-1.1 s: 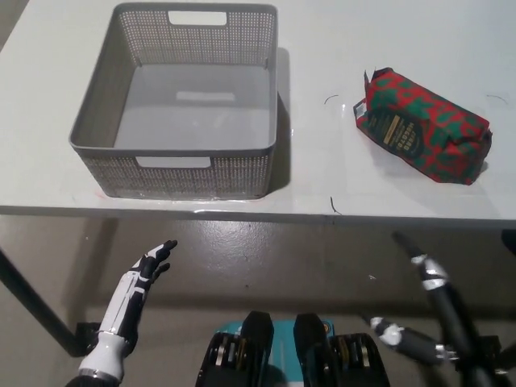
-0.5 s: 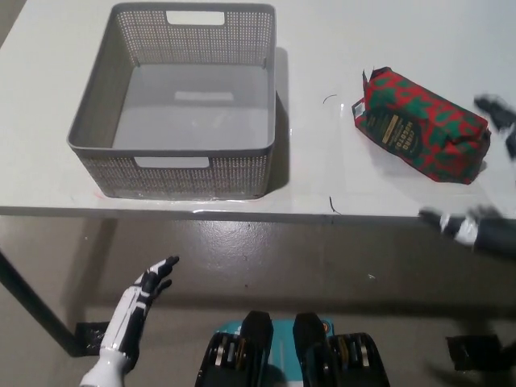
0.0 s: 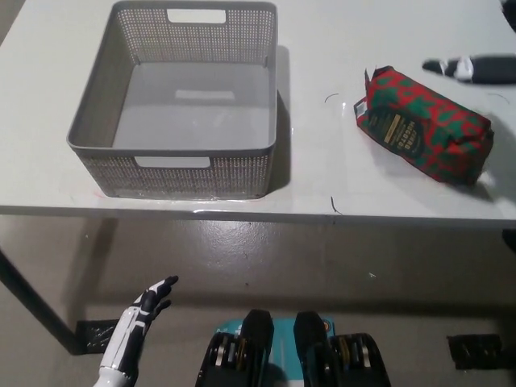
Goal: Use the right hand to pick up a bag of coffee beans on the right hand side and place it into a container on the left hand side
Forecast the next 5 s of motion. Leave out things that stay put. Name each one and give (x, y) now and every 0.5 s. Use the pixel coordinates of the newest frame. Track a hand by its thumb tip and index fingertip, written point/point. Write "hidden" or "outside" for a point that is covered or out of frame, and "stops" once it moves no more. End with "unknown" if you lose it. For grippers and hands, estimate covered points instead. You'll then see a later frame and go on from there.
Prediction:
red and green coffee bag: (425, 127) (425, 127) (425, 127) (425, 127) (425, 127) (425, 128) (424, 129) (429, 125) (446, 102) (397, 60) (301, 10)
left robot hand: (168, 288)/(177, 278) (169, 289)/(178, 278) (173, 280)/(183, 271) (178, 278)/(187, 269) (179, 277)/(189, 268) (178, 274)/(189, 264) (177, 270)/(189, 261) (178, 268)/(190, 259) (179, 267)/(191, 258) (182, 268)/(194, 259) (186, 270)/(198, 261)
right robot hand: (423, 65)/(496, 0) (418, 38)/(458, 0) (415, 35)/(443, 0) (408, 47)/(432, 14) (406, 89)/(424, 55) (401, 129)/(420, 93) (395, 137)/(421, 99) (405, 127)/(428, 92) (426, 98)/(453, 67) (381, 56)/(409, 37) (289, 9)/(313, 6)

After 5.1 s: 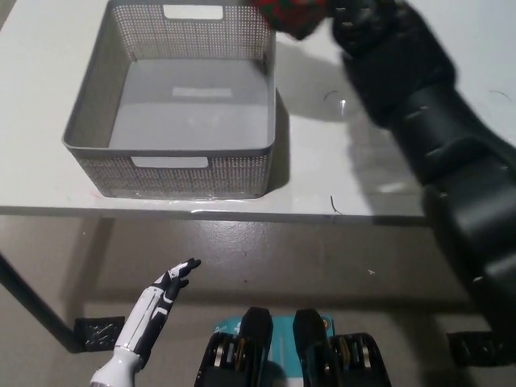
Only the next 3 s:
red and green coffee bag: (282, 0) (226, 8) (204, 88) (185, 109) stops
left robot hand: (187, 271)/(199, 261) (193, 271)/(206, 262) (194, 275)/(212, 259) (199, 275)/(215, 258) (198, 275)/(215, 259) (195, 275)/(212, 260) (193, 274)/(210, 259)
right robot hand: (270, 0)/(294, 0) (211, 0)/(234, 0) (207, 5)/(249, 0) (257, 16)/(309, 0) (312, 106)/(364, 67) (345, 281)/(382, 214) (348, 333)/(385, 269)

